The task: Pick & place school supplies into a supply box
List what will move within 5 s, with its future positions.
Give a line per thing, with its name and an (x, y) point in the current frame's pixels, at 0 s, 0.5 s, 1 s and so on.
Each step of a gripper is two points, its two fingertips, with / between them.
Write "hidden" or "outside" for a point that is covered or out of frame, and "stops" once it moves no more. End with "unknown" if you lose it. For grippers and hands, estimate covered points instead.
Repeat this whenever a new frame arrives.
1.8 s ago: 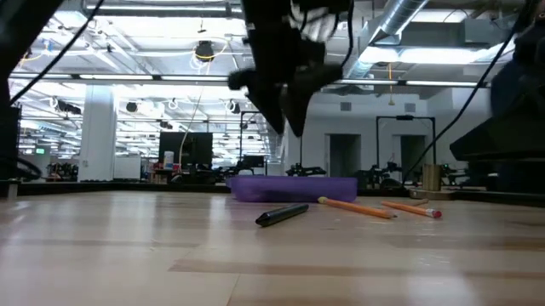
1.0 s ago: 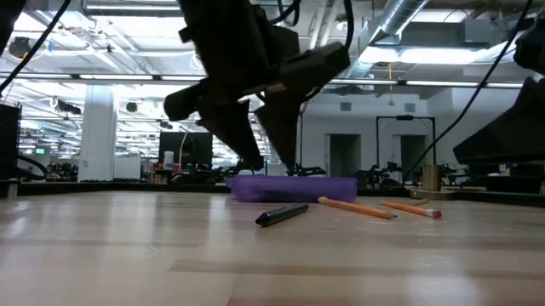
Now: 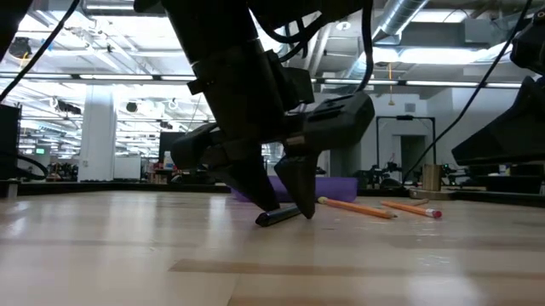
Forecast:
black pen: (282, 214) (278, 195) (273, 176) (269, 156) (285, 129) (296, 156) (287, 175) hidden hidden hidden hidden
robot's left gripper: (269, 234)/(298, 238) (264, 239)/(290, 244) (275, 241)/(277, 242) (273, 170)/(273, 170) (289, 119)/(289, 119) (299, 161)/(299, 162) (286, 177)/(287, 180) (282, 172)/(285, 179) (294, 141)/(299, 151) (304, 58)/(314, 61) outside
robot's right gripper: (454, 156)/(456, 160) (454, 156)/(456, 160) (454, 156)/(456, 161) (454, 156)/(456, 160) (455, 157)/(457, 161) (455, 158)/(457, 161) (455, 158)/(457, 161) (455, 158)/(457, 161) (455, 158)/(457, 161) (454, 156)/(457, 161) (436, 159)/(441, 164)

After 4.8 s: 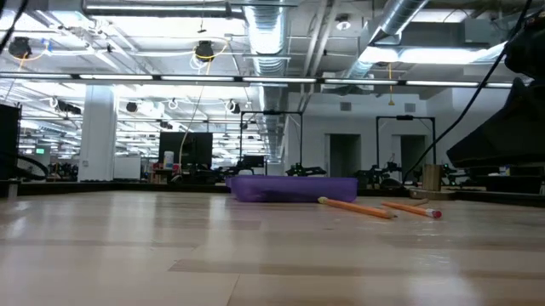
orange pencil with red eraser: (411, 209) (411, 209) (411, 209) (411, 209) (411, 209) (411, 209) (411, 209) (411, 209) (411, 209) (408, 209) (394, 208)
robot's left gripper: outside outside (178, 34)/(166, 10) (173, 56)/(161, 36) (171, 66)/(159, 46) (173, 72)/(165, 52) (174, 69)/(166, 49) stops
robot's right gripper: (449, 157)/(452, 162) (421, 177)/(428, 181) (410, 203)/(421, 203) (411, 173)/(421, 170) (390, 181)/(399, 179) (430, 181)/(435, 180) (436, 173)/(426, 170) (418, 185)/(406, 183) (422, 202)/(411, 199) (428, 215)/(416, 211) (425, 216)/(418, 215)

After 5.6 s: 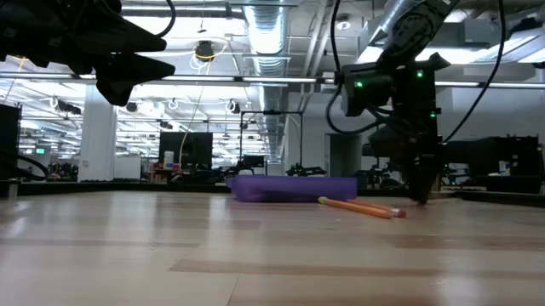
light brown pencil: (428, 202) (392, 158) (317, 131) (309, 165) hidden hidden hidden hidden hidden hidden hidden
orange pencil with red eraser: (377, 207) (383, 208) (383, 208) (383, 208) (383, 208) (383, 208) (383, 208) (383, 208) (383, 208) (383, 208) (403, 208)
robot's right gripper: (422, 206)/(422, 205) (379, 158)/(379, 158) (295, 116)/(295, 116) (289, 162)/(289, 162) (290, 159)/(288, 157) (321, 110)/(325, 113) (357, 157)/(364, 158) (363, 180)/(371, 181) (375, 192)/(384, 192) (360, 191)/(374, 193) (362, 211)/(375, 211)

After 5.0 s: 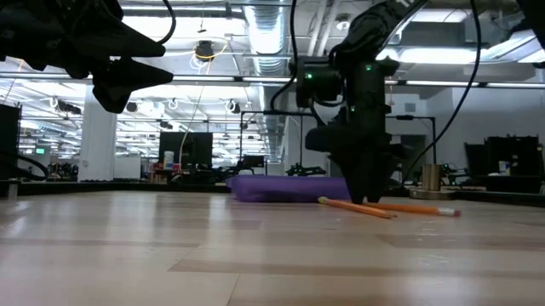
orange pencil with red eraser: (403, 208) (403, 208) (418, 203) (418, 162) (376, 132) (317, 124) (318, 143) (320, 162) (322, 180) stops
robot's left gripper: (172, 76)/(166, 54) (171, 80)/(165, 59) (171, 81)/(164, 61) (170, 84)/(163, 65) (171, 80)/(164, 60) (174, 77)/(167, 56) (174, 74)/(168, 52) (174, 74)/(168, 53) (168, 68)/(155, 45) (94, 54)/(36, 26) outside
robot's right gripper: (362, 211)/(375, 211) (372, 219)/(380, 217) (375, 214)/(376, 214) (399, 162)/(399, 162) (341, 121)/(341, 121) (299, 116)/(299, 116) (296, 166)/(296, 166) (294, 167)/(295, 165) (306, 145)/(312, 143) (306, 142)/(318, 141) (322, 177)/(337, 175)

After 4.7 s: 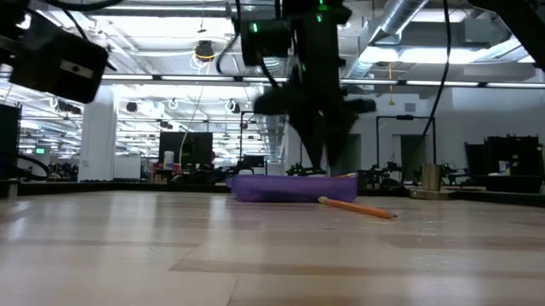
orange pencil with yellow eraser: (357, 208) (357, 208) (357, 208) (357, 208) (363, 177) (360, 138) (309, 149) (302, 162) (308, 175) (313, 182) (313, 182)
robot's left gripper: (34, 51)/outside outside (3, 13)/outside (4, 15)/outside outside outside outside outside outside outside outside
robot's right gripper: (318, 165)/(330, 163) (324, 180)/(340, 178) (339, 217)/(356, 213) (346, 223)/(347, 223) (374, 173)/(374, 173) (349, 141)/(349, 141) (299, 149)/(299, 149) (292, 164)/(292, 164) (295, 175)/(296, 174) (293, 143)/(296, 139) (316, 47)/(323, 50)

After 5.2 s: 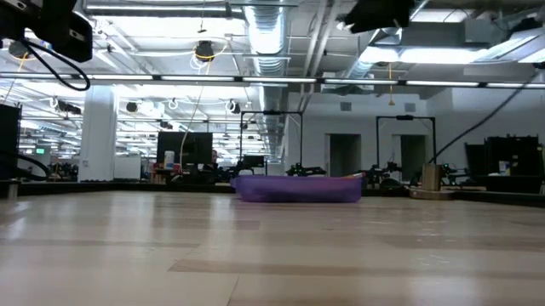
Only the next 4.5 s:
robot's left gripper: outside (93, 3)/outside (103, 16)/outside (102, 33)/(74, 13) (100, 39)/(71, 20) stops
robot's right gripper: (341, 26)/(347, 32) (389, 59)/(391, 65) (418, 74)/(413, 84) (422, 78)/(417, 91) stops

